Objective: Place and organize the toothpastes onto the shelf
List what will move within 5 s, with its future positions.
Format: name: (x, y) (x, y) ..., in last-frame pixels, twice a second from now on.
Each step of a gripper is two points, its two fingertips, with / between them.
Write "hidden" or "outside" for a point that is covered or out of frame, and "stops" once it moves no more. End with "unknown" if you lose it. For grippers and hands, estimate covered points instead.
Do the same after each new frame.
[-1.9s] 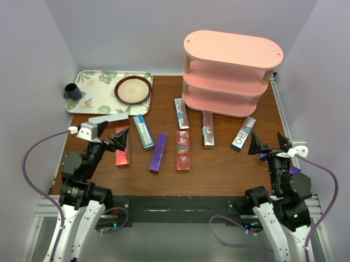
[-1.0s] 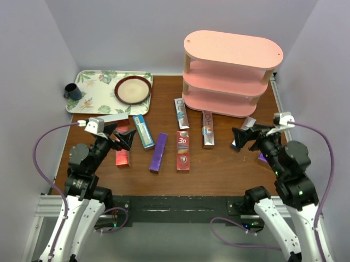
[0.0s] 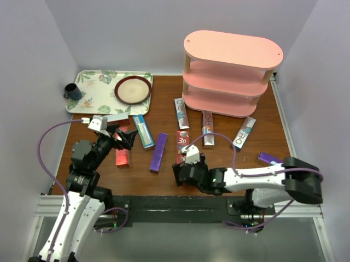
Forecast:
red 3D toothpaste box: (183, 151) (182, 150) (182, 149) (183, 149) (187, 149) (190, 144) (199, 115) (228, 72) (247, 51) (258, 48) (259, 48)
robot's right gripper: (177, 174)/(195, 166) (173, 171)/(192, 168) (174, 168)/(191, 166) (168, 163)/(186, 163) (180, 161)/(192, 162) (185, 159)/(197, 159) (190, 139)/(203, 135) (226, 91)/(242, 89) (242, 67)/(259, 67) (252, 58)/(267, 59) (253, 59)/(267, 61)

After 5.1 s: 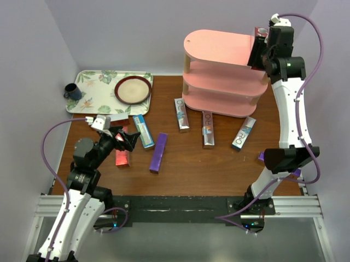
red 3D toothpaste box: (122, 147) (122, 147) (122, 147) (122, 147) (122, 147) (122, 147) (123, 147) (124, 145) (129, 135) (146, 129) (149, 122)
robot's left gripper: (123, 127)/(139, 132) (123, 127)/(139, 132) (123, 127)/(139, 132) (123, 127)/(139, 132) (115, 135)/(133, 132) (112, 149)/(130, 143) (114, 144)/(130, 139) (116, 143)/(128, 140) (122, 130)/(132, 126) (141, 127)/(144, 123) (147, 119)/(145, 115)
robot's right gripper: (254, 59)/(267, 61) (257, 61)/(271, 64) (253, 60)/(275, 65) (259, 59)/(283, 65) (247, 97)/(271, 99) (224, 121)/(242, 121) (210, 134)/(227, 131) (209, 136)/(226, 133) (197, 140)/(211, 136) (182, 138)/(192, 135) (167, 138)/(176, 137)

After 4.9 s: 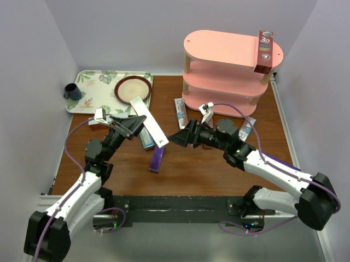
red 3D toothpaste box: (149, 122) (148, 122) (147, 119) (146, 117) (152, 117) (158, 116) (177, 93) (200, 51) hidden hidden (231, 50)
robot's left gripper: (146, 119)/(145, 116) (147, 117)/(145, 114) (145, 115)/(143, 111) (146, 113)/(143, 109) (145, 112)/(142, 109) (142, 120)/(146, 116) (113, 121)/(131, 118) (103, 124)/(124, 122) (104, 125)/(125, 123) stops
robot's right gripper: (168, 138)/(177, 137) (166, 135)/(175, 133) (164, 133)/(172, 131) (154, 137)/(161, 134) (155, 137)/(159, 135) (167, 130)/(176, 125) (181, 110)/(193, 104) (198, 71)/(214, 67) (220, 56)/(236, 55) (222, 60)/(237, 60) (223, 61)/(237, 62)

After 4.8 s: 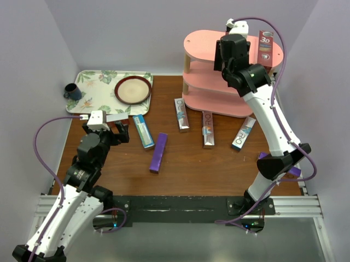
robot's left gripper: (106, 125)/(127, 125) (107, 125)/(127, 125) (108, 126)/(128, 125) (114, 127)/(133, 127) (112, 108)/(131, 113) (119, 110)/(134, 120) (117, 110)/(132, 119) (114, 117)/(130, 124) (107, 120)/(126, 118) (97, 126)/(114, 119) (95, 128)/(110, 119)
robot's right gripper: (223, 60)/(238, 60) (219, 61)/(240, 62) (221, 58)/(247, 58) (213, 111)/(233, 104) (198, 138)/(211, 129) (195, 149)/(205, 138) (193, 150)/(204, 140) (193, 150)/(204, 140) stops

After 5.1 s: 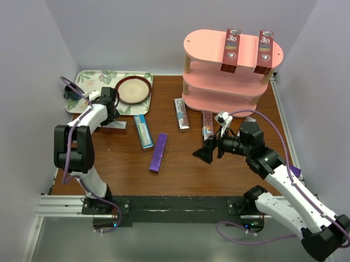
red 3D toothpaste box: (107, 126) (111, 129) (130, 129) (153, 136) (164, 143) (166, 148) (169, 145) (174, 133) (178, 122) (174, 123) (174, 121)
robot's left gripper: (96, 128)/(110, 119) (102, 131)/(110, 127) (126, 127)/(134, 127) (155, 130)/(161, 135) (166, 142)/(168, 150) (169, 144)/(169, 153) (169, 146)/(169, 155) (148, 112)/(164, 128) (146, 119)/(162, 114) (168, 127)/(182, 119) (172, 126)/(184, 118)
robot's right gripper: (193, 153)/(203, 142) (193, 153)/(203, 142) (192, 154)/(202, 144) (187, 158)/(196, 146) (184, 152)/(192, 137) (182, 153)/(186, 136) (183, 153)/(184, 146) (184, 141)/(187, 135) (186, 133)/(191, 131) (181, 133)/(186, 132) (181, 132)/(187, 130)

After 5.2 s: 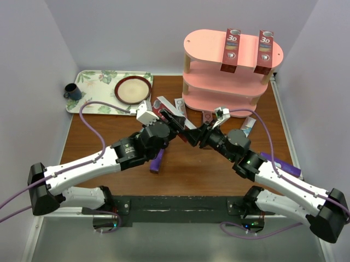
red 3D toothpaste box: (174, 120) (171, 115) (172, 94) (180, 80) (169, 112) (174, 121) (179, 128) (191, 125) stops
robot's left gripper: (172, 125)/(184, 118) (168, 121)/(180, 116) (167, 100)/(181, 100) (174, 79)/(187, 84) (163, 112)/(173, 121) (175, 124)/(182, 137) (178, 128)/(184, 141) (169, 127)/(179, 146) (169, 124)/(181, 142) (169, 124)/(182, 144) (173, 125)/(184, 142)
robot's right gripper: (181, 132)/(187, 130) (177, 135)/(189, 129) (182, 139)/(195, 131) (185, 142)/(199, 132) (191, 123)/(207, 120) (186, 114)/(201, 117) (192, 113)/(197, 115) (205, 109)/(210, 112) (209, 110)/(212, 114) (211, 110)/(214, 115) (208, 112)/(210, 116)

